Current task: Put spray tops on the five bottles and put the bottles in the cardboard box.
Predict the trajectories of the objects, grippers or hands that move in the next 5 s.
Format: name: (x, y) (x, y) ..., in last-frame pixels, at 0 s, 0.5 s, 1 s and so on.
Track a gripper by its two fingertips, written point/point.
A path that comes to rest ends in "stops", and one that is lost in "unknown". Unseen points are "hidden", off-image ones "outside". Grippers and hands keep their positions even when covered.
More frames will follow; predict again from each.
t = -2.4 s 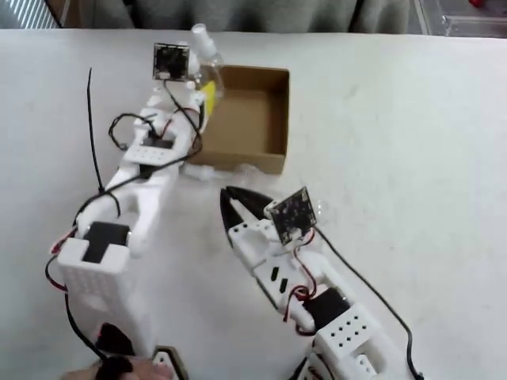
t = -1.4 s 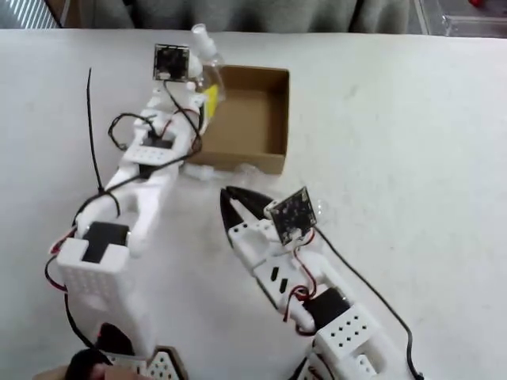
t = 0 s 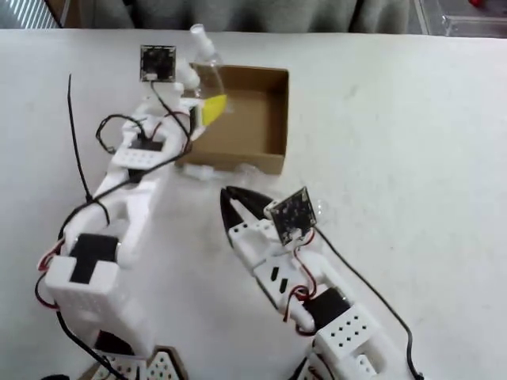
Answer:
clear open bottle: (238, 203) (238, 203) (238, 203) (238, 203) (238, 203) (238, 203) (234, 203) (230, 204) (227, 205) (205, 209) (199, 210)
white spray top: (204, 173) (204, 173) (204, 173) (204, 173) (204, 173) (204, 173) (204, 173) (204, 173) (204, 173) (197, 172) (193, 172)
left gripper: (176, 82)/(226, 96) (166, 96)/(221, 111) (146, 125)/(203, 145) (109, 170)/(166, 178) (109, 172)/(120, 182) stops
right gripper: (222, 188)/(227, 187) (222, 188)/(227, 187) (226, 186)/(231, 185) (245, 177)/(250, 175) (284, 158)/(290, 156) (260, 184)/(266, 179) (255, 185)/(261, 181) (250, 187)/(256, 183) (245, 188)/(251, 184) (224, 215)/(230, 210) (222, 224)/(227, 220)

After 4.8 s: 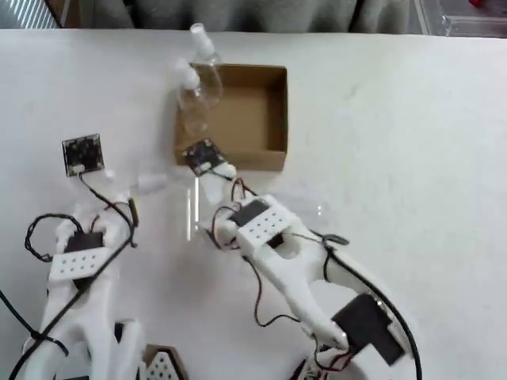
clear open bottle: (193, 212) (208, 207) (203, 207) (165, 222) (166, 223) (170, 222) (171, 220) (168, 215) (147, 230) (116, 257) (112, 261)
left gripper: (109, 173)/(117, 180) (107, 172)/(116, 180) (63, 182)/(73, 188) (63, 182)/(73, 188) (63, 182)/(73, 188) (106, 159)/(114, 166) (138, 161)/(145, 167) (158, 192)/(165, 195) (142, 205)/(149, 206) (102, 206)/(109, 207) (75, 189)/(83, 190)
right gripper: (212, 230)/(217, 226) (237, 215)/(242, 211) (225, 209)/(231, 204) (194, 230)/(200, 226) (246, 207)/(252, 202) (262, 207)/(267, 202) (270, 207)/(276, 202) (270, 207)/(276, 202) (270, 207)/(276, 202) (270, 207)/(276, 202) (265, 212)/(271, 207)

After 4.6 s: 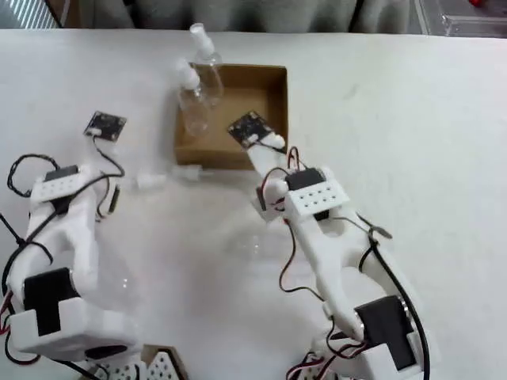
clear open bottle: (109, 263) (112, 261) (113, 260) (113, 260) (113, 260) (113, 260) (113, 260) (109, 247) (104, 233) stops
white spray top: hidden (88, 220) (88, 220) (88, 220) (88, 220) (88, 220) (88, 220) (79, 219) (71, 220) (70, 220) hidden
left gripper: (93, 206)/(101, 207) (71, 184)/(79, 186) (25, 176)/(33, 177) outside outside outside outside outside outside (20, 200)/(29, 207) (67, 220)/(77, 251)
right gripper: (270, 207)/(276, 202) (264, 213)/(269, 208) (237, 244)/(241, 238) (190, 297)/(192, 291) (160, 300)/(161, 294) (150, 300)/(152, 295) (144, 303)/(147, 298) (150, 279)/(153, 273) (167, 229)/(171, 224) (186, 220)/(190, 216) (210, 202)/(215, 197)

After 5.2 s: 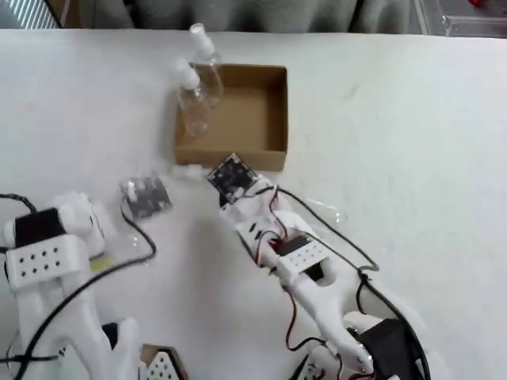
clear open bottle: (102, 235) (102, 235) (102, 235) (102, 235) (102, 235) (104, 235) (106, 235) (108, 235) (115, 237) (132, 244) (136, 247)
left gripper: (86, 228)/(97, 269) (82, 236)/(73, 277) (101, 233)/(103, 281) (109, 231)/(113, 278) (118, 228)/(123, 275) (118, 226)/(125, 271) (117, 223)/(125, 267) (115, 221)/(126, 262) (117, 222)/(135, 252) (124, 227)/(155, 254) (125, 226)/(164, 251)

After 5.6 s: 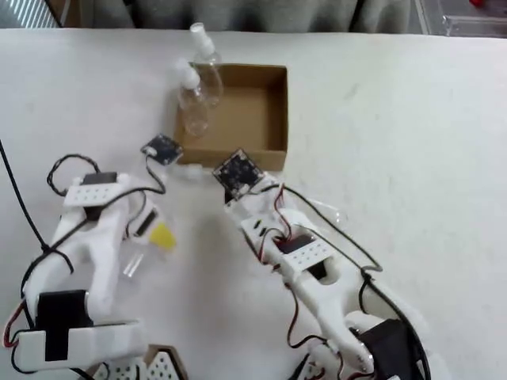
clear open bottle: (142, 249) (142, 249) (140, 249) (137, 247) (136, 248) (135, 249) (136, 253) (136, 254) (126, 248) (111, 242) (105, 238)
left gripper: (127, 224)/(174, 249) (134, 222)/(179, 240) (137, 221)/(179, 235) (136, 222)/(173, 235) (134, 222)/(176, 240) (132, 223)/(182, 245) (129, 230)/(181, 250) (128, 232)/(173, 250) (121, 228)/(154, 241) (103, 222)/(135, 230) (93, 216)/(124, 220)
right gripper: (225, 192)/(230, 188) (225, 192)/(230, 188) (225, 192)/(230, 188) (225, 192)/(230, 188) (225, 192)/(230, 188) (225, 192)/(230, 188) (225, 192)/(230, 188) (225, 192)/(230, 188) (225, 194)/(229, 190) (219, 193)/(224, 189) (225, 180)/(230, 175)

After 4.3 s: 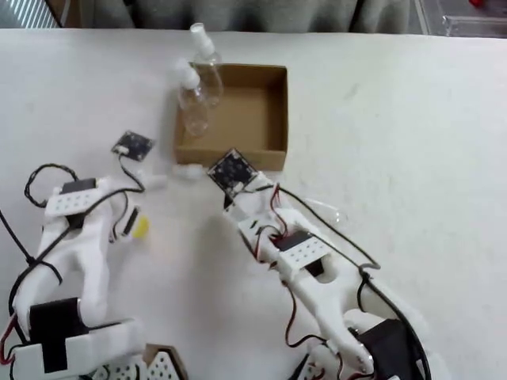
clear open bottle: (115, 245) (105, 238) stops
white spray top: (193, 172) (193, 172) (193, 172) (193, 174) (193, 176) (191, 179) (185, 182) (184, 182) hidden hidden hidden
left gripper: (109, 226)/(142, 236) (93, 216)/(125, 221) (91, 215)/(123, 219) stops
right gripper: (224, 197)/(229, 192) (212, 188)/(216, 183) (244, 168)/(250, 164) (241, 182)/(247, 177) (238, 196)/(244, 191) (232, 213)/(238, 209) (213, 248)/(218, 242) (207, 208)/(212, 203) (175, 192)/(181, 187) (169, 197)/(175, 192) (168, 198)/(176, 191)

